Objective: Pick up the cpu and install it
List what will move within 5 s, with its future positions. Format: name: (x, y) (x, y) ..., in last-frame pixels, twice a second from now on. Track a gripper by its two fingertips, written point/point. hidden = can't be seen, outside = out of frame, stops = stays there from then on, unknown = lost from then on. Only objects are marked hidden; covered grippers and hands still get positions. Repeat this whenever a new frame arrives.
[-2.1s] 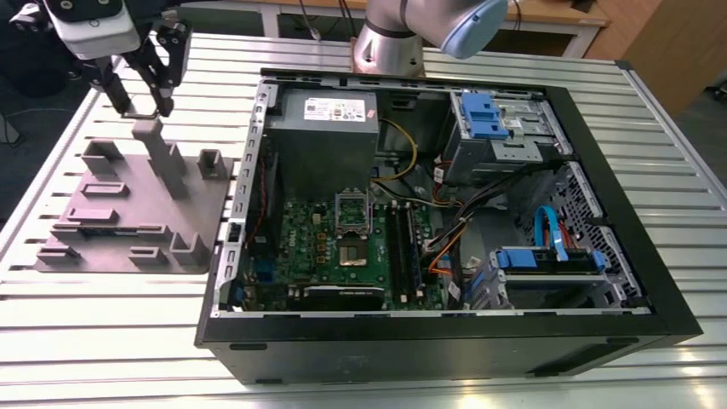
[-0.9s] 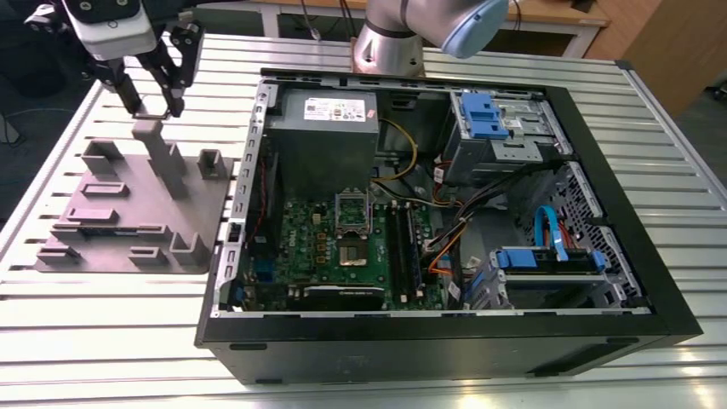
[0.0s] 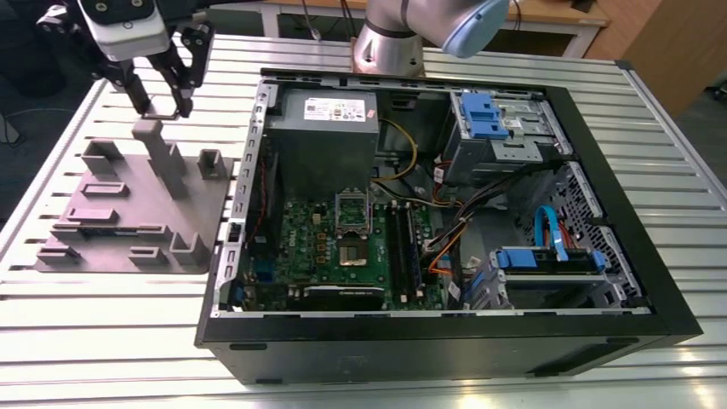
square silver CPU chip: (164, 108) (167, 108) (170, 108) (172, 108) (172, 108) (173, 108) (173, 108) (175, 108) stops
gripper: (189, 118)/(153, 116) (194, 118)/(157, 116) (197, 118)/(161, 116) (196, 118)/(159, 116) (196, 118)/(160, 116) (198, 118)/(161, 116) (198, 118)/(161, 116) (199, 118)/(162, 116) stops

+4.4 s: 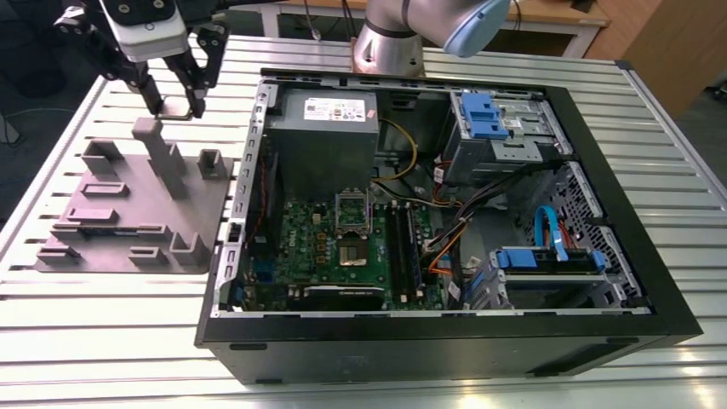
square silver CPU chip: (177, 108) (179, 108) (180, 108) (182, 108) (183, 108) (184, 108) (185, 108) (186, 108) (189, 108) (198, 109) (198, 109)
gripper: (201, 118)/(165, 116) (204, 118)/(168, 116) (205, 118)/(169, 116) (206, 118)/(170, 116) (207, 118)/(171, 116) (208, 118)/(172, 116) (210, 118)/(174, 116) (210, 118)/(174, 116) (212, 119)/(176, 117) (222, 119)/(186, 117) (222, 119)/(186, 117)

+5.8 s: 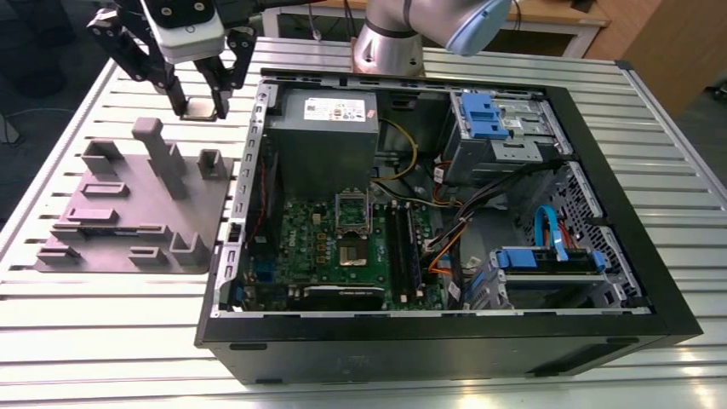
square silver CPU chip: (201, 109) (203, 109) (205, 109) (207, 110) (209, 110) (210, 111) (214, 111) (229, 111) (236, 111) stops
gripper: (225, 119)/(189, 117) (227, 119)/(191, 117) (229, 119)/(194, 117) (232, 119)/(196, 117) (232, 120)/(197, 118) (234, 121)/(198, 119) (236, 121)/(200, 119) (239, 121)/(203, 119) (259, 121)/(224, 119) stops

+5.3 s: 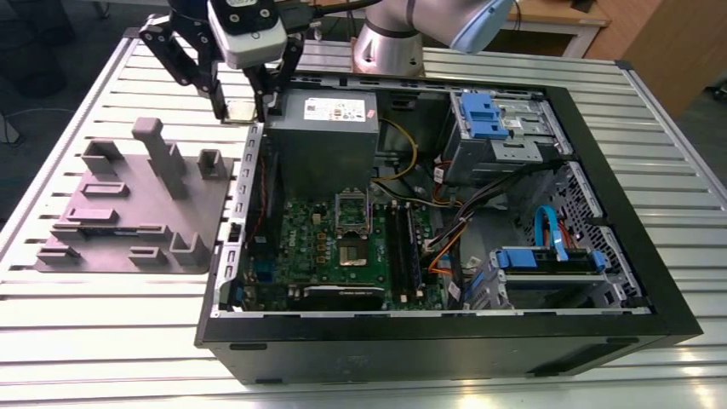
square silver CPU chip: (241, 111) (243, 111) (245, 112) (247, 112) (249, 112) (250, 112) (251, 112) (253, 112) stops
gripper: (264, 121)/(228, 120) (266, 121)/(231, 120) (268, 121)/(233, 120) (270, 122)/(234, 120) (271, 122)/(236, 120) (273, 122)/(237, 120) (274, 122)/(238, 120) (275, 122)/(240, 120) stops

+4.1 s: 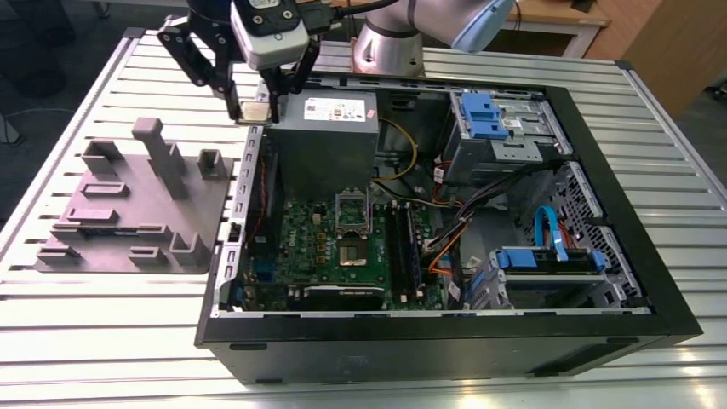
square silver CPU chip: (254, 112) (257, 112) (259, 112) (260, 112) (261, 112) (261, 114) (261, 116) (265, 117) (270, 119) (275, 119) (280, 119)
gripper: (277, 122)/(242, 120) (279, 122)/(243, 120) (280, 122)/(245, 120) (282, 122)/(247, 120) (283, 122)/(248, 120) (283, 122)/(248, 120) (283, 127)/(247, 125) (286, 128)/(250, 126) (292, 128)/(256, 126) (298, 128)/(262, 126) (303, 128)/(267, 126)

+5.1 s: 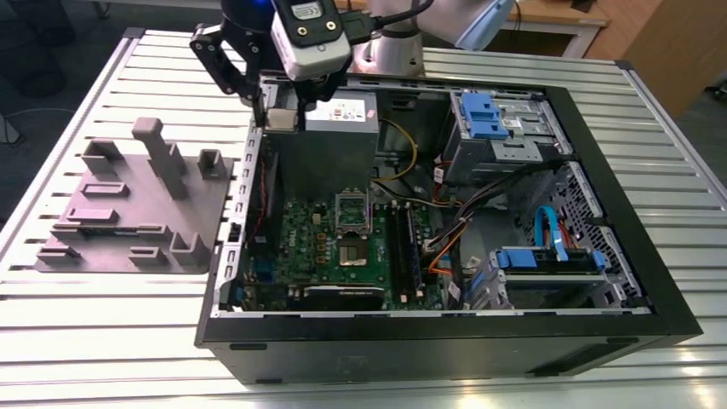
square silver CPU chip: (281, 119) (286, 120) (291, 120) (294, 120) (297, 121) (300, 122) (302, 122) (307, 123) (314, 123) (319, 124) (326, 126)
gripper: (304, 128)/(268, 127) (309, 129)/(273, 127) (314, 129)/(279, 127) (316, 130)/(280, 128) (317, 131)/(281, 129) (320, 131)/(284, 129) (324, 131)/(288, 130) (329, 132)/(293, 130) (335, 132)/(300, 130) (339, 134)/(304, 131) (345, 134)/(310, 132)

